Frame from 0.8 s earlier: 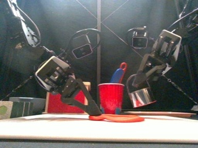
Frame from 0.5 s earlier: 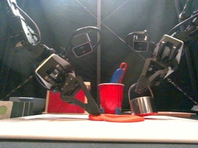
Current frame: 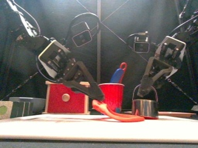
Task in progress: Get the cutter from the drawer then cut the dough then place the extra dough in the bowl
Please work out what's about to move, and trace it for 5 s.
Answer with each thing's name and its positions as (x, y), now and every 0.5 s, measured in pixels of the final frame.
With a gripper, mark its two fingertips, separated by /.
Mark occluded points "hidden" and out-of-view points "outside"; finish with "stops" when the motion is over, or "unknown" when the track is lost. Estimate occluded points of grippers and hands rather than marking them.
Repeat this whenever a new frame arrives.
orange dough ring: (117, 113) (117, 111) (116, 114) (116, 116) (116, 118) (116, 118) (116, 118) (116, 118) (116, 118) (107, 114) (94, 105)
left gripper: (103, 101)/(101, 100) (104, 95)/(99, 96) (106, 102)/(101, 102) (108, 109)/(102, 108) (110, 115)/(103, 114) (113, 117)/(105, 114) (113, 117)/(106, 115) (112, 117)/(108, 115) (112, 118)/(109, 116) (104, 108)/(102, 106) (93, 92)/(91, 91)
right gripper: (138, 94)/(142, 97) (139, 84)/(139, 93) (143, 85)/(142, 94) (147, 87)/(145, 96) (151, 89)/(148, 97) (153, 89)/(151, 96) (153, 89)/(152, 95) (153, 89)/(152, 96) (153, 89)/(152, 96) (152, 91)/(151, 95) (151, 93)/(151, 95)

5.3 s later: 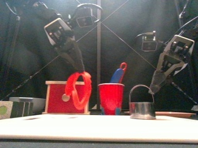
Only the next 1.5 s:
orange dough ring: (79, 90) (48, 62) (35, 69) (26, 86)
left gripper: (83, 73)/(80, 72) (52, 47)/(50, 47) (40, 56)/(38, 56) (33, 74)/(30, 74)
right gripper: (151, 92)/(151, 94) (148, 88)/(148, 92) (146, 87)/(147, 91) (145, 87)/(146, 91)

